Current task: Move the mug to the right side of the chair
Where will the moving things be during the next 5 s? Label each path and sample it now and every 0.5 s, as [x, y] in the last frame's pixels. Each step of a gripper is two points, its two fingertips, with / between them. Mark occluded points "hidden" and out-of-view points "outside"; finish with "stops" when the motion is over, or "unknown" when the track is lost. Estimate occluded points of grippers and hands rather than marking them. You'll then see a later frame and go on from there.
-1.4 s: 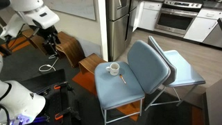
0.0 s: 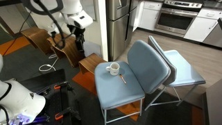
white mug: [114, 69] [114, 69] [114, 69] [114, 69] [114, 69] [114, 69] [114, 69] [114, 69] [115, 69] [118, 75] [122, 82]
gripper: [83, 52]/[83, 42] [103, 54]/[104, 45] [106, 59]/[109, 51] [111, 65]/[114, 58] [111, 70]/[114, 62] [112, 71]/[115, 64] [112, 73]/[115, 67] [112, 72]/[114, 69] [114, 71]/[114, 70] [120, 74]/[120, 74] [121, 83]/[122, 82]

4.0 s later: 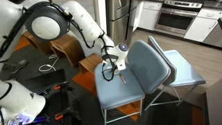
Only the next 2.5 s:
white mug: [115, 69] [118, 75] [122, 82] [124, 87] stops
gripper: [114, 71]/[114, 70] [120, 74]/[120, 74] [121, 83]/[122, 82] [122, 87]/[122, 87] [121, 87]/[122, 86] [119, 85]/[122, 82]

